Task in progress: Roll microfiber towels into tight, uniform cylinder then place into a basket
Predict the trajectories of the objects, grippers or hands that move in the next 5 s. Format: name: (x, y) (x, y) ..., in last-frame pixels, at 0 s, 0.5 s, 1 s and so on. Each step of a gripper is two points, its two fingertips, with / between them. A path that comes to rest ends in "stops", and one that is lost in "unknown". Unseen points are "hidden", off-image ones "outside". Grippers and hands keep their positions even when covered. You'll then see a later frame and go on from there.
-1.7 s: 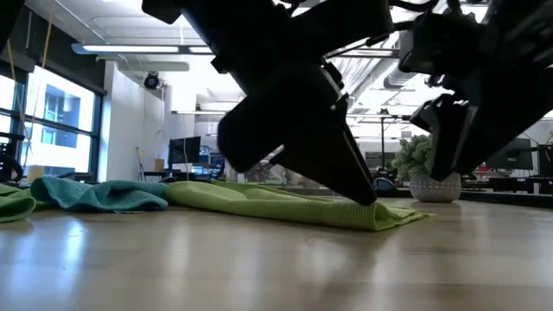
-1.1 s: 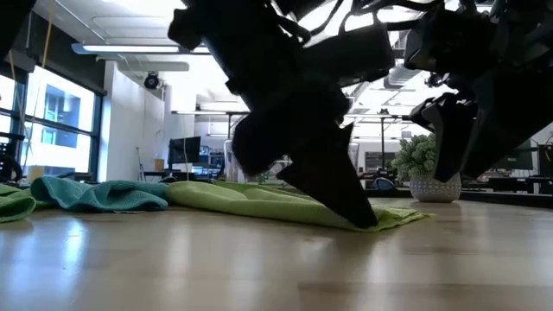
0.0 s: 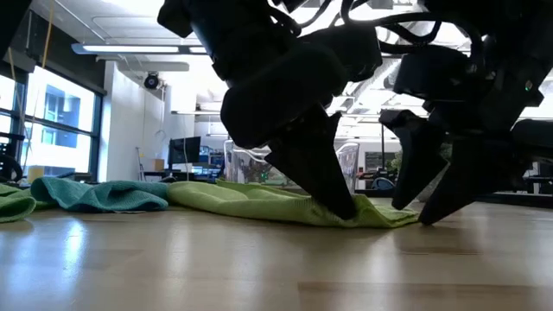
lime green microfiber towel: (287, 206) (287, 201) (292, 147) (288, 97) (282, 52) (296, 121) (323, 121) (333, 139) (342, 158) (351, 183) (359, 233)
left gripper: (347, 219)/(356, 213) (348, 203)/(356, 197) (336, 57)/(345, 51) outside outside outside (330, 20)/(338, 14) (327, 58)/(335, 51) (323, 96)/(333, 87) (316, 128)/(327, 117) (292, 136)/(308, 120)
right gripper: (423, 224)/(397, 209) (408, 223)/(398, 210) (389, 121)/(384, 113) outside outside (381, 40)/(376, 34) (365, 33)/(361, 28) (389, 66)/(383, 57) (412, 98)/(405, 87) (424, 127)/(414, 115) (393, 137)/(374, 135)

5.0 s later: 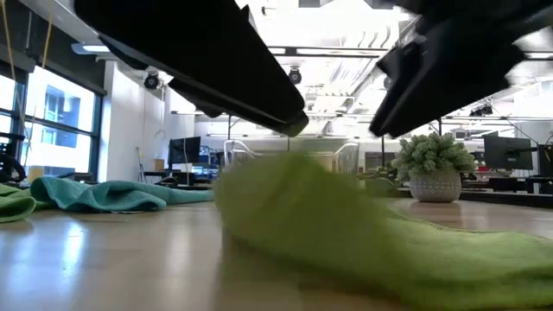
lime green microfiber towel: (359, 233) (355, 239) (352, 246) (350, 251) (351, 250) (367, 248) (364, 250) (370, 251) (372, 251) (373, 251) (376, 252)
left gripper: (292, 136)/(308, 120) (290, 165)/(301, 154) (289, 195)/(295, 188) (288, 219)/(290, 215) (288, 218)/(290, 215) (285, 213)/(289, 209) (287, 215)/(289, 211) (287, 213)/(289, 210) (287, 213)/(289, 210) (293, 208)/(297, 205) (298, 175)/(309, 169)
right gripper: (393, 137)/(374, 135) (381, 161)/(367, 157) (370, 184)/(361, 180) (353, 199)/(349, 194) (323, 184)/(320, 180) (354, 204)/(349, 200) (313, 196)/(307, 191) (297, 178)/(292, 175) (331, 143)/(326, 138) (374, 104)/(368, 98) (430, 88)/(410, 94)

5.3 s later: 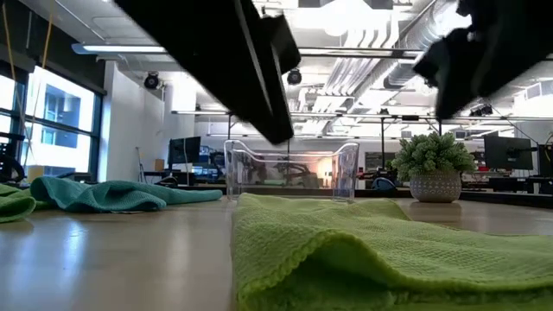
lime green microfiber towel: (376, 252) (376, 252) (364, 250) (360, 244) (363, 235) (370, 226) (370, 226) (370, 226) (372, 227) (374, 227) (369, 225)
left gripper: (276, 144)/(292, 136) (271, 219)/(281, 204) (268, 223)/(276, 208) (249, 221)/(261, 209) (221, 215)/(239, 206) (221, 205)/(250, 194) (205, 215)/(258, 191) (235, 237)/(277, 213) (244, 238)/(266, 223) (249, 239)/(262, 229) (251, 240)/(264, 230)
right gripper: (480, 96)/(442, 119) (450, 200)/(416, 200) (470, 196)/(428, 198) (435, 201)/(404, 201) (365, 210)/(358, 207) (378, 180)/(372, 176) (425, 119)/(417, 115) (480, 115)/(471, 108) (496, 124)/(487, 117) (517, 194)/(504, 185) (507, 242)/(478, 224)

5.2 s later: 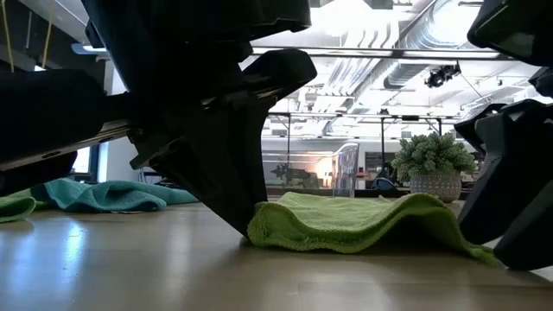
lime green microfiber towel: (367, 224) (376, 226) (376, 227) (374, 224) (375, 218) (363, 213) (350, 207) (334, 206) (315, 206) (299, 203) (286, 202)
left gripper: (251, 240)/(264, 230) (254, 241)/(266, 230) (257, 242)/(269, 231) (268, 233)/(281, 223) (285, 217)/(299, 208) (290, 210)/(304, 201) (295, 201)/(307, 192) (308, 204)/(318, 195) (293, 209)/(303, 201) (263, 206)/(272, 198) (240, 208)/(248, 200)
right gripper: (504, 261)/(468, 239) (511, 245)/(463, 226) (497, 247)/(454, 228) (488, 253)/(461, 235) (493, 248)/(475, 231) (468, 235)/(458, 222) (440, 226)/(431, 216) (425, 222)/(416, 213) (400, 214)/(392, 206) (375, 206)/(368, 199) (355, 199)/(349, 192)

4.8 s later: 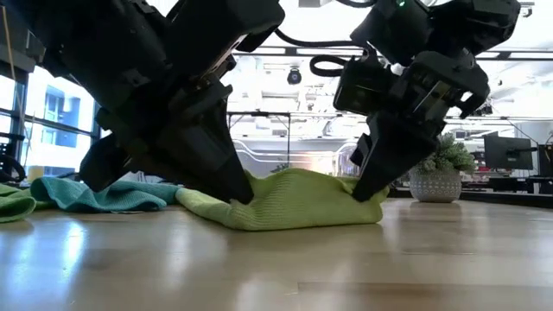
lime green microfiber towel: (289, 201) (281, 202) (282, 200) (278, 201) (275, 201) (272, 209) (271, 210) (267, 209) stops
left gripper: (245, 204)/(253, 196) (232, 213)/(239, 206) (228, 216)/(235, 209) (221, 219)/(230, 212) (216, 222)/(226, 214) (216, 222)/(226, 214) (205, 217)/(215, 210) (150, 187)/(157, 183) (113, 99)/(120, 95) (130, 64)/(138, 58) (190, 89)/(198, 80)
right gripper: (359, 201)/(353, 194) (347, 194)/(342, 187) (350, 186)/(344, 180) (335, 186)/(329, 180) (320, 179)/(314, 173) (330, 203)/(319, 197) (338, 217)/(321, 209) stops

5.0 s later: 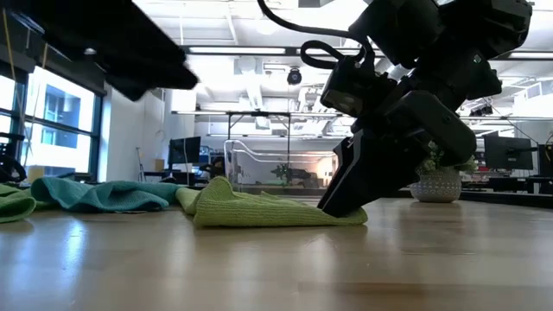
left gripper: (190, 89)/(198, 80) (212, 172)/(225, 157) (223, 222)/(239, 203) (220, 224)/(234, 205) (220, 226)/(233, 209) (221, 226)/(231, 211) stops
right gripper: (335, 217)/(318, 207) (335, 217)/(317, 207) (334, 217)/(317, 207) (334, 217)/(317, 207) (338, 210)/(319, 202) (346, 193)/(324, 187) (354, 176)/(329, 173) (337, 224)/(319, 205) (332, 216)/(312, 196) (329, 220)/(314, 201) (327, 220)/(324, 205)

